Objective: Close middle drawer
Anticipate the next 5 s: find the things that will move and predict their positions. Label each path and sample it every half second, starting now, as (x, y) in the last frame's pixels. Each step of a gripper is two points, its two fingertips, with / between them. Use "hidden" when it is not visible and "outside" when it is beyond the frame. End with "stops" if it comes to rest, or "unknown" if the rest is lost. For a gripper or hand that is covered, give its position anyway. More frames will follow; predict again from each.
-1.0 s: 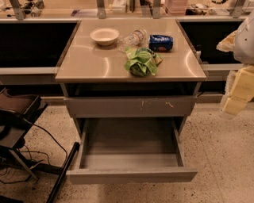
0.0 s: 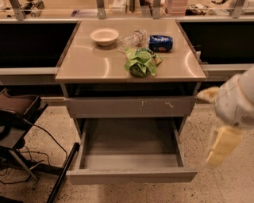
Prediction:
gray drawer: (131, 150) (131, 150) (131, 150) (131, 150) (131, 150) (131, 150) (131, 150) (131, 150) (131, 150) (131, 147) (131, 141)
robot gripper: (210, 167)/(198, 95) (170, 190)/(167, 128) (142, 201)/(142, 159) (134, 201)/(135, 186) (131, 201)/(133, 201) (132, 201)/(135, 201) (136, 201)/(140, 195) (140, 201)/(147, 188) (142, 201)/(148, 180) (136, 201)/(142, 173) (129, 201)/(136, 165)

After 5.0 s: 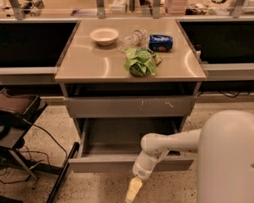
gray drawer: (131, 141) (131, 140) (131, 140) (131, 137) (131, 131) (130, 126) (130, 125) stops
robot gripper: (129, 201)/(136, 165) (129, 201)/(137, 166) (130, 199)/(138, 164) (131, 193)/(139, 160) (132, 192)/(140, 155) (130, 178)/(142, 148) (129, 176)/(141, 147) (132, 171)/(145, 146) (134, 167)/(148, 146) (130, 167)/(146, 146) (131, 162)/(145, 142)

